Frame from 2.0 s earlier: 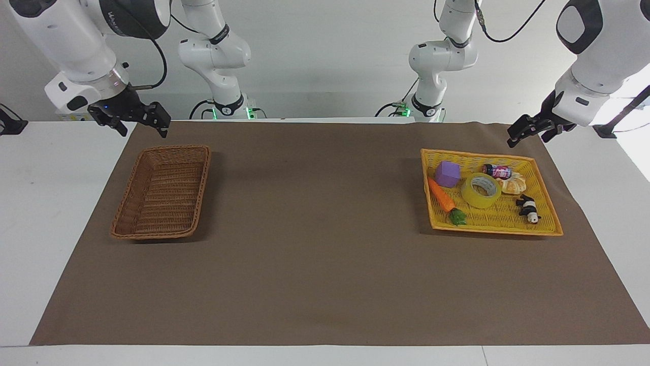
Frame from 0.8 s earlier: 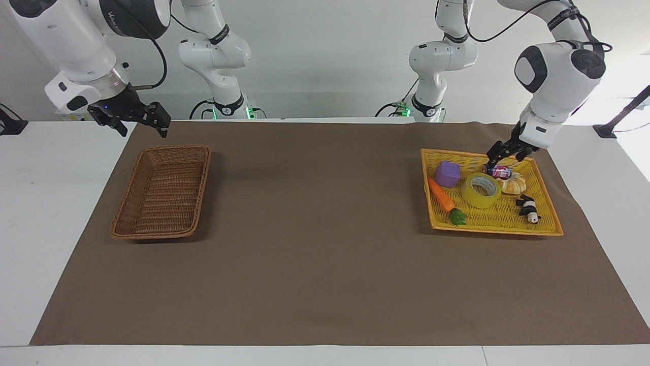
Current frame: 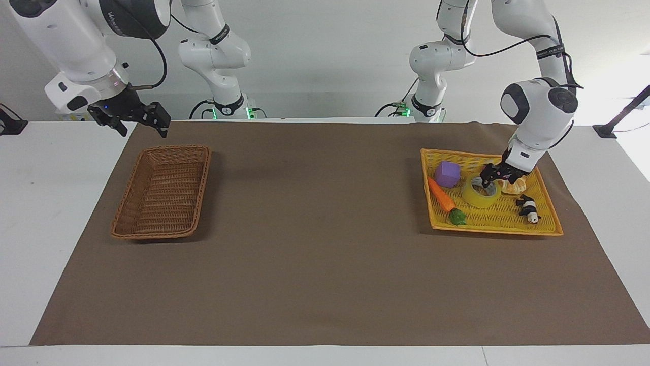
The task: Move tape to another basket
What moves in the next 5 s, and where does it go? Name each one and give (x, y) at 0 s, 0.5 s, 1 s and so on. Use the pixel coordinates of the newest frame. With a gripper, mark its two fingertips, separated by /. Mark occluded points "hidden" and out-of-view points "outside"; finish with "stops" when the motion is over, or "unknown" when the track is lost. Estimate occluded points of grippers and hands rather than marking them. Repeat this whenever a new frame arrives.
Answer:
yellow tape roll: (481, 190) (481, 190) (481, 190) (479, 189) (477, 191) (411, 187) (325, 161) (336, 168) (339, 170) (345, 173) (345, 173)
robot's left gripper: (485, 187)/(510, 183) (484, 189)/(502, 187) (481, 187)/(497, 186) (481, 190)/(490, 189) (499, 196)/(506, 196) (411, 192)/(418, 192) (333, 169)/(340, 170) (345, 176)/(352, 176) (347, 177)/(354, 177) (353, 180)/(360, 181) (353, 180)/(360, 181)
robot's right gripper: (126, 133)/(163, 135) (126, 133)/(163, 135) (126, 133)/(163, 135) (126, 133)/(163, 135) (126, 133)/(163, 135) (126, 133)/(163, 135) (128, 134)/(165, 135) (205, 143)/(233, 128) (281, 174)/(299, 156) (318, 186)/(331, 171) (325, 183)/(339, 166)

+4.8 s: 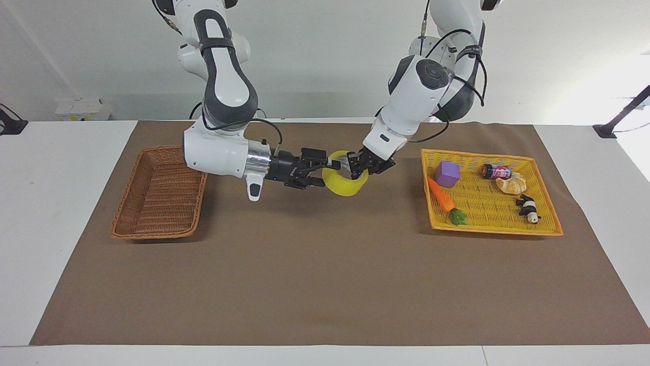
yellow tape roll: (345, 173) (345, 173) (345, 173) (345, 173) (328, 179) (239, 186) (167, 178) (173, 182) (169, 184) (165, 187) (164, 188)
robot's left gripper: (353, 180)/(360, 181) (353, 180)/(360, 181) (353, 180)/(360, 180) (364, 177)/(387, 178) (521, 165)/(550, 161) (538, 163)/(567, 159) (525, 148)/(557, 145) (516, 148)/(551, 146) (518, 145)/(552, 142) stops
robot's right gripper: (325, 183)/(339, 167) (327, 182)/(339, 167) (330, 180)/(338, 170) (330, 180)/(338, 170) (321, 183)/(330, 173) (223, 191)/(229, 183) (152, 181)/(157, 174) (160, 187)/(167, 179) (154, 188)/(166, 177) (129, 183)/(155, 167) (128, 149)/(162, 142)

